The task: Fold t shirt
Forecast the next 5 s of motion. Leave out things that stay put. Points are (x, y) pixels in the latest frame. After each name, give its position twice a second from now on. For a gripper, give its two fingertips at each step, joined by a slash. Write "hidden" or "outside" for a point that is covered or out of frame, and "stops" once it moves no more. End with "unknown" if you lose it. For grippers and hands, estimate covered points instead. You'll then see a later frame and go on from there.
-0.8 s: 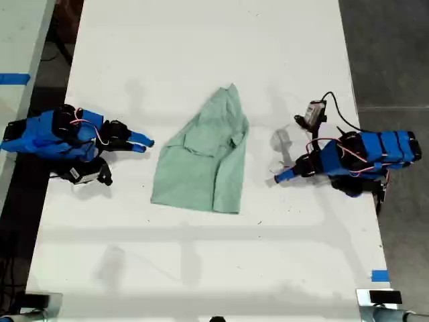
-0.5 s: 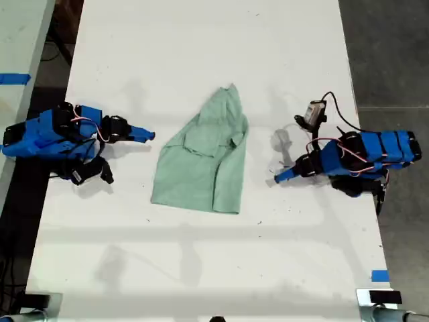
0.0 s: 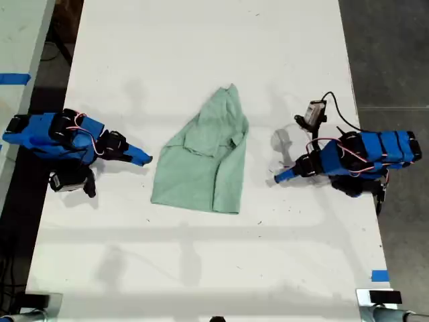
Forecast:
robot's left gripper: (146, 163)/(149, 161) (149, 158)/(158, 156) (156, 175)/(169, 174) (159, 172)/(159, 172) (183, 169)/(183, 169) (214, 184)/(222, 185) (186, 154)/(188, 154) (149, 154)/(149, 154) stops
robot's right gripper: (284, 178)/(292, 178) (284, 178)/(292, 178) (284, 178)/(292, 178) (284, 178)/(292, 178) (284, 178)/(292, 178) (284, 178)/(292, 178) (284, 178)/(292, 178) (284, 178)/(292, 178) (284, 178)/(292, 178) (278, 170)/(284, 171) (283, 164)/(285, 164)

